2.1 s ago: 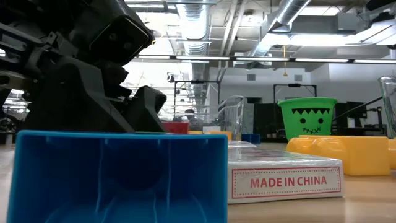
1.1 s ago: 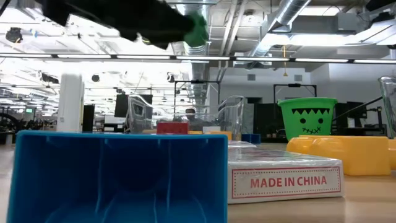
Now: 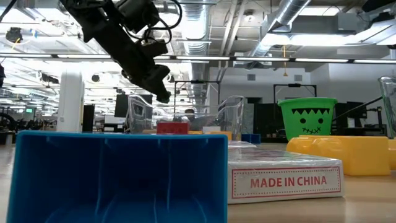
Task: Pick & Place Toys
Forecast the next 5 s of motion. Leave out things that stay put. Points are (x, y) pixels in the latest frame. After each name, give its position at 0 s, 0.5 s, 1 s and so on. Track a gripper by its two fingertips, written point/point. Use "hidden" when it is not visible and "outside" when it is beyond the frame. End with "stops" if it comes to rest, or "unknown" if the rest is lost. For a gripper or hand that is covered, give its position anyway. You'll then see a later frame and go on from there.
robot's left gripper: (162, 96)/(166, 98) (160, 97)/(165, 99) (159, 97)/(165, 100) (158, 96)/(165, 99) (158, 95)/(166, 99) (167, 62)/(169, 54) (148, 71)/(128, 53) (157, 130)/(137, 121) (125, 150)/(88, 131) (87, 167)/(38, 152) (92, 117)/(68, 100)

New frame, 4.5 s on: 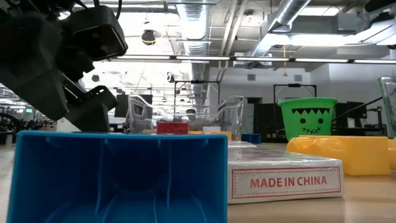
robot's left gripper: (87, 167)/(38, 152) (92, 117)/(68, 100) (88, 131)/(69, 124) (83, 151)/(67, 156) (83, 151)/(73, 157) (83, 151)/(72, 156) (92, 101)/(79, 90) outside outside outside outside
robot's right gripper: outside/(368, 8) outside/(368, 8) outside/(370, 9) outside/(370, 17) outside/(370, 17) outside/(370, 17) outside/(369, 17) outside/(361, 19) outside/(351, 13) outside/(350, 8) outside/(350, 8)

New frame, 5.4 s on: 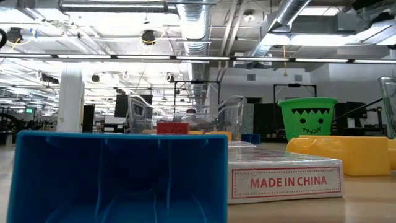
robot's right gripper: outside/(354, 6) outside/(355, 6) outside/(355, 6) outside/(355, 6) outside/(355, 7) outside/(357, 7) outside/(357, 7) outside/(334, 12) (279, 46)/(291, 40) (260, 48)/(259, 53) (247, 88)/(244, 89)

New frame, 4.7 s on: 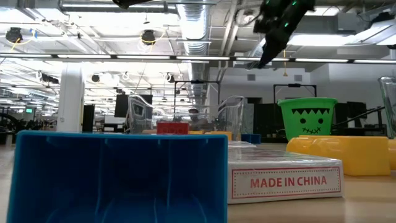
long blue toy block: (244, 139) (244, 139) (244, 139) (244, 139) (244, 139) (245, 139) (245, 139) (245, 139) (244, 138) (242, 128) (232, 82)
robot's left gripper: outside (161, 1)/outside stops
robot's right gripper: (259, 66)/(257, 69) (250, 107)/(245, 107) (247, 124)/(243, 122) (243, 124)/(239, 120) (249, 133)/(244, 129) (258, 139)/(253, 137) (253, 139)/(251, 138) (252, 140)/(251, 138) (251, 137)/(251, 136) (249, 126)/(250, 127) (241, 84)/(242, 86)

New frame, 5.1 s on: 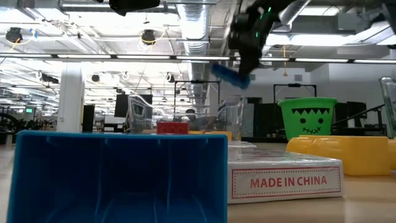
long blue toy block: (230, 76) (215, 41) (205, 25) (205, 50) (204, 74) (204, 91) (202, 91) (198, 113) (196, 126) stops
robot's right gripper: (239, 76)/(240, 79) (226, 38)/(224, 45) (212, 15)/(210, 26) (210, 49)/(211, 58) (211, 73)/(212, 78) (212, 93)/(213, 96) (215, 95)/(215, 98) (213, 93)/(215, 98) (215, 52)/(217, 62) (240, 17)/(242, 28) (281, 20)/(289, 19)

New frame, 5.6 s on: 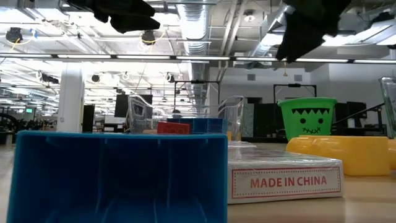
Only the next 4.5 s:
green toy block: hidden hidden hidden hidden hidden hidden (316, 144) (295, 109) (253, 66) (219, 71)
robot's right gripper: (277, 60)/(287, 62) (270, 81)/(280, 93) (291, 127)/(304, 134) (320, 133)/(337, 142) (336, 159)/(349, 163) (338, 160)/(345, 162) (310, 151)/(314, 152) (278, 116)/(282, 118) (236, 58)/(239, 62) (207, 61)/(212, 64)

